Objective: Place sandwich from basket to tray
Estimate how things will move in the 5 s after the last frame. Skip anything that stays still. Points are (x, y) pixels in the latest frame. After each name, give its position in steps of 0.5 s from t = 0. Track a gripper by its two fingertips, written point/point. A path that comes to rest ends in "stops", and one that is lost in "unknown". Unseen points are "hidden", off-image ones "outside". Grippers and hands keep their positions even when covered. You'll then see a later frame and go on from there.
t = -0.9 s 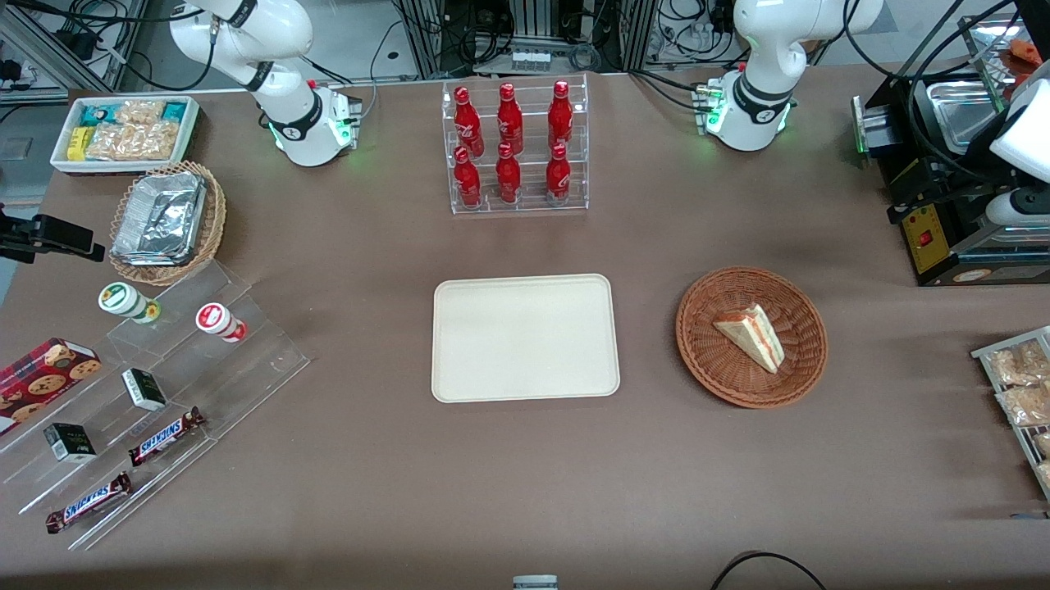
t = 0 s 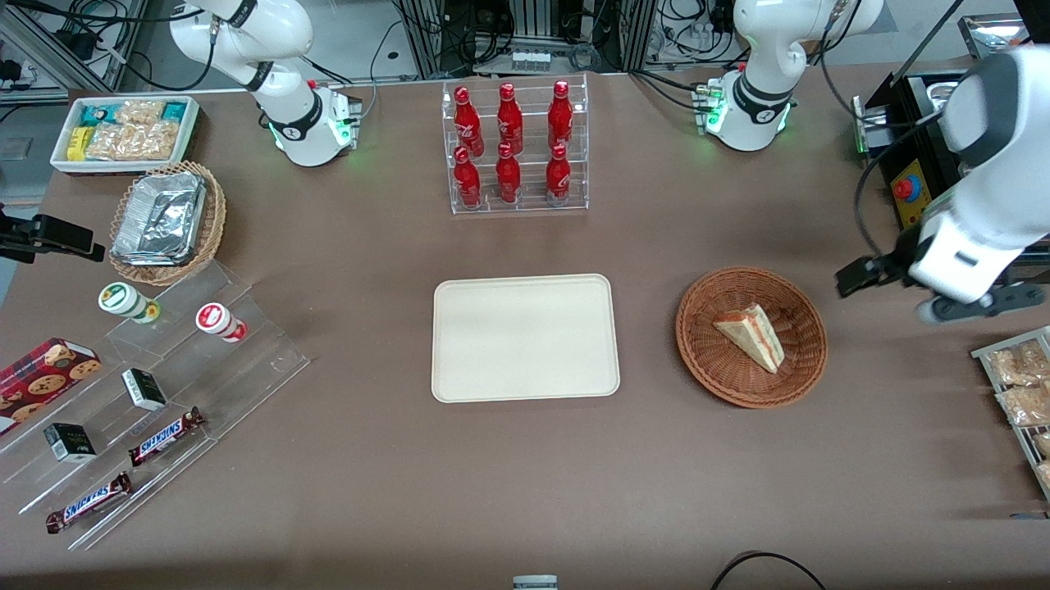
triangular sandwich: (751, 336) (751, 336) (751, 336) (751, 336) (751, 337) (754, 339) (724, 343) (633, 340) (566, 333) (536, 326) (535, 325)
gripper: (843, 292)/(901, 281) (776, 328)/(817, 304) (748, 336)/(782, 309) (738, 341)/(770, 315) (737, 338)/(761, 319) (749, 331)/(760, 323) (726, 323)/(734, 319) (622, 315)/(630, 313) (549, 311)/(557, 310) (533, 309)/(540, 309) (534, 312)/(541, 312)

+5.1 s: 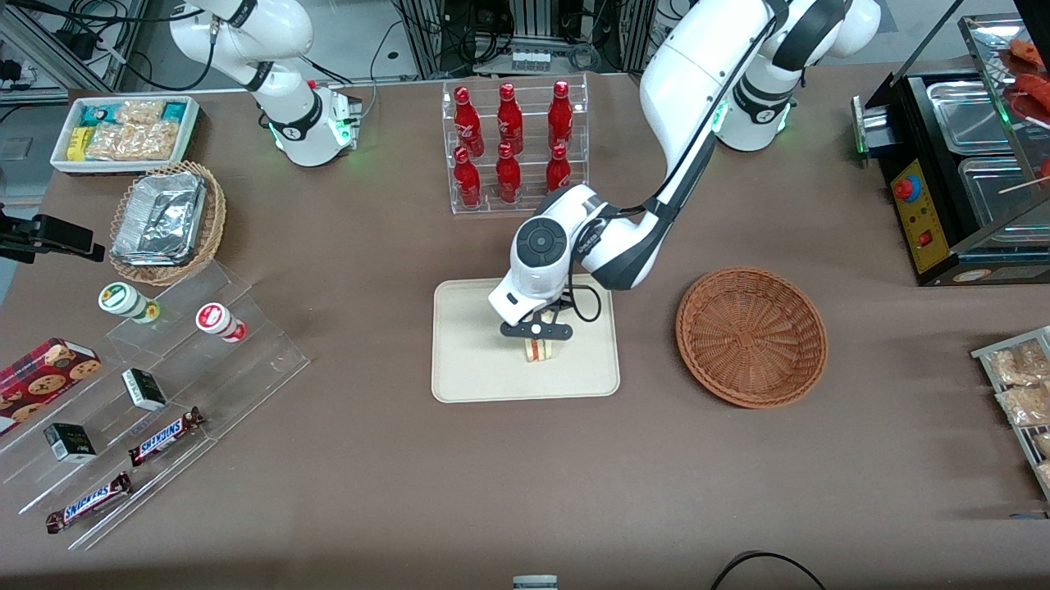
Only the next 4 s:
gripper: (534, 312)/(541, 312) (515, 311)/(551, 313) (550, 302)/(603, 300) (674, 288)/(733, 283) (804, 260)/(868, 263) (867, 250)/(933, 256) (867, 252)/(935, 259) (888, 252)/(960, 257) (891, 251)/(964, 255)

